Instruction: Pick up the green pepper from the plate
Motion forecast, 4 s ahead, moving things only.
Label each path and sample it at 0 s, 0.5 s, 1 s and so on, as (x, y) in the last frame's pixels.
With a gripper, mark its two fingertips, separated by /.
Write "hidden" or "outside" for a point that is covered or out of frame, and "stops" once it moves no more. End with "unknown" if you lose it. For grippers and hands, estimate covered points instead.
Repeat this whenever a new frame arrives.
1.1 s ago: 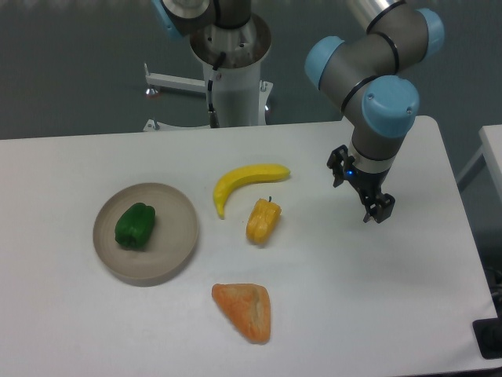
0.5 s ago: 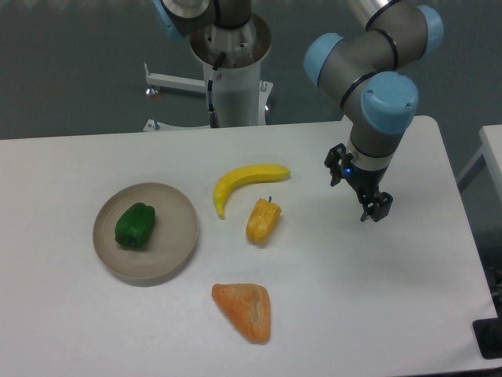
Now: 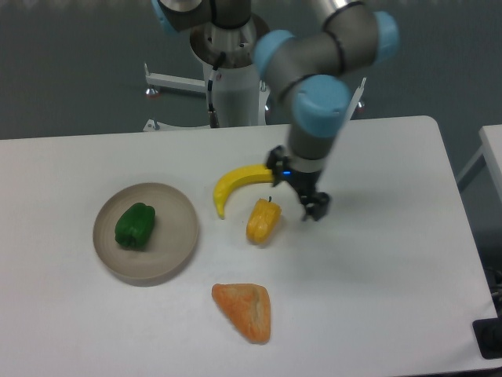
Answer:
green pepper: (135, 226) (135, 226) (135, 226) (135, 226) (135, 226) (150, 225) (221, 219) (291, 212) (330, 209)
gripper: (305, 217)/(277, 185) (222, 214)/(185, 193) (178, 223)/(138, 207) (160, 225)/(120, 210) (154, 228)/(116, 214) (142, 222)/(138, 221) (228, 225)/(224, 224) (306, 214)/(301, 212) (350, 210)/(345, 207)

